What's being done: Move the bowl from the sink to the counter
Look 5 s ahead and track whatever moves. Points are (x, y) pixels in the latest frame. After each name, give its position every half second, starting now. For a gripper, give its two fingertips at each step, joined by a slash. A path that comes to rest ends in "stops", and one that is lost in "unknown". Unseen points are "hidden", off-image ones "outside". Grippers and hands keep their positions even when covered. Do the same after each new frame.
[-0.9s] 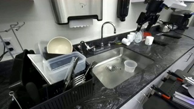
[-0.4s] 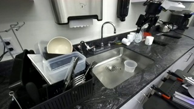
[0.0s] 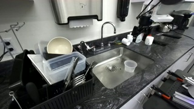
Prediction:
translucent plastic bowl: (130, 66) (130, 66) (130, 66) (130, 66) (130, 66) (130, 66) (130, 66) (131, 66) (131, 65) (131, 62) (132, 55)
gripper: (142, 40)/(134, 42) (139, 48)/(131, 50) (139, 48)/(131, 50) (137, 55)/(130, 57) (132, 62)/(125, 64) (130, 65)/(123, 67) (129, 66)/(124, 69) (127, 67)/(126, 68) (128, 66)/(127, 66) (129, 64)/(129, 64) (129, 55)/(129, 55)

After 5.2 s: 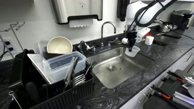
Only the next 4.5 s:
translucent plastic bowl: (132, 51) (147, 45) (154, 47) (160, 49) (166, 51) (164, 52) (161, 52) (161, 53) stops
gripper: (130, 51)/(130, 51) (143, 45)/(143, 45) (157, 47)/(156, 47) (163, 50)/(162, 50) (159, 49)/(159, 49) (157, 50)/(156, 50) (155, 51)/(155, 51) (156, 50)/(150, 50) (155, 43)/(144, 44) unknown

